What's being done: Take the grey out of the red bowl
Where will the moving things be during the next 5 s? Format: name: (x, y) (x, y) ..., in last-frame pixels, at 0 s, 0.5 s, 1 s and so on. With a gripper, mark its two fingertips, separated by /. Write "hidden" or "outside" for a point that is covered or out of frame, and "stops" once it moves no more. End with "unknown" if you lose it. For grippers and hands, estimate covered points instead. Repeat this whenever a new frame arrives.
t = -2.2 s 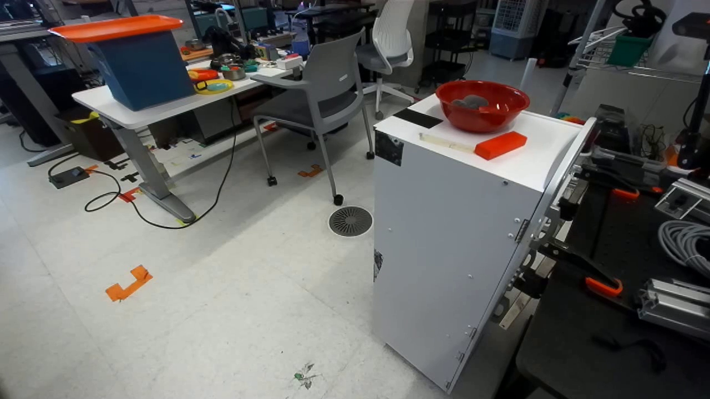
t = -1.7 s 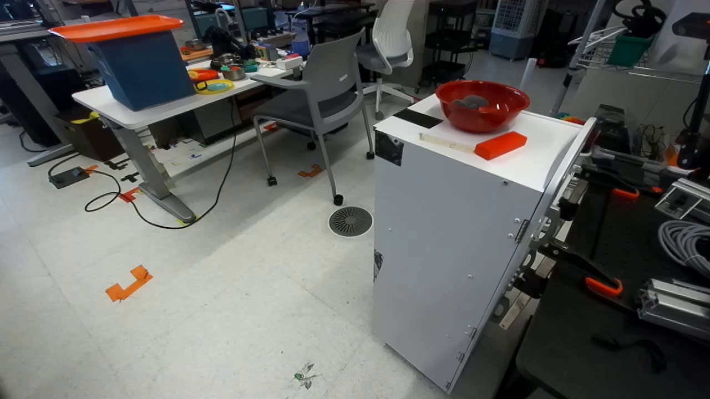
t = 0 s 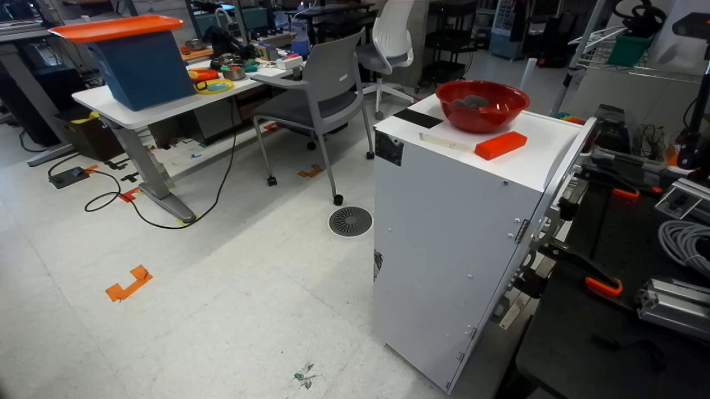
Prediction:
black robot gripper: (536, 33)/(517, 25) (504, 67)/(492, 54) (510, 74)/(498, 60) (505, 87)/(498, 71) (487, 87)/(484, 70) (473, 77)/(472, 60) (468, 68)/(468, 51) (483, 83)/(481, 65) (493, 93)/(495, 77) (499, 100)/(503, 87) (497, 102)/(502, 88)

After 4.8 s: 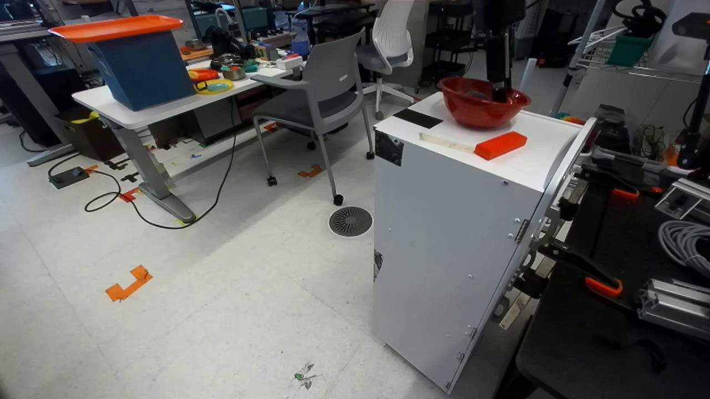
black robot gripper: (498, 102)/(504, 89) (494, 102)/(500, 88) (493, 102)/(497, 93) (494, 101)/(496, 97) (490, 90)/(492, 86) (483, 60)/(484, 57) (485, 29)/(486, 24) (488, 44)/(489, 35) (490, 65)/(491, 51) (487, 77)/(487, 62) (481, 82)/(481, 65)

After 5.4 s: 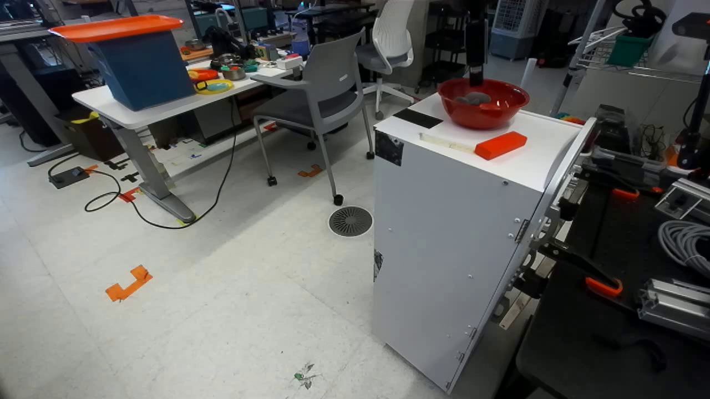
black robot gripper: (476, 85)/(476, 68) (463, 81)/(466, 65) (453, 83)/(458, 68) (467, 90)/(471, 75) (480, 98)/(484, 82) (484, 99)/(486, 87) (487, 100)/(489, 92) (489, 101)/(491, 96) (489, 101)/(490, 96) (486, 99)/(488, 89) (486, 99)/(488, 83)

